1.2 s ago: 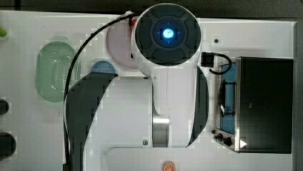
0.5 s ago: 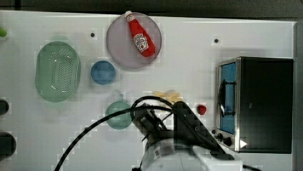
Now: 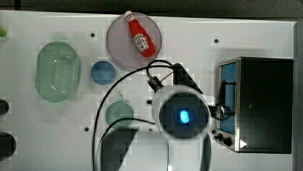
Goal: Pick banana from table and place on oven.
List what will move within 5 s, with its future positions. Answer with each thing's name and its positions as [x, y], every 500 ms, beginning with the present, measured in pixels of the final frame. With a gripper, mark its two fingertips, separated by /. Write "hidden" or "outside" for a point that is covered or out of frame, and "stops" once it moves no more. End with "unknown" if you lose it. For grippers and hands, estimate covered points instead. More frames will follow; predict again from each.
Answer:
peeled yellow toy banana: hidden [168, 100] [168, 100] [168, 102] [169, 102] [170, 96] [179, 83] [214, 88] [255, 108] [259, 108] [255, 104]
gripper: [173, 110]/[156, 88] [171, 112]/[159, 94] [174, 113]/[163, 96] [173, 112]/[165, 98] [167, 106]/[163, 99] [170, 103]/[165, 95] [183, 87]/[175, 76] [230, 99]/[223, 88] [275, 117]/[268, 107] [270, 114]/[263, 106] [277, 116]/[262, 99]

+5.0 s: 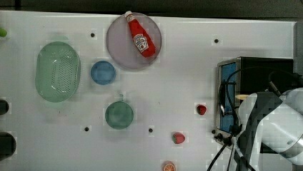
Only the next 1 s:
gripper: [277, 117]/[262, 99] [267, 114]/[248, 94] [189, 97]/[166, 77]

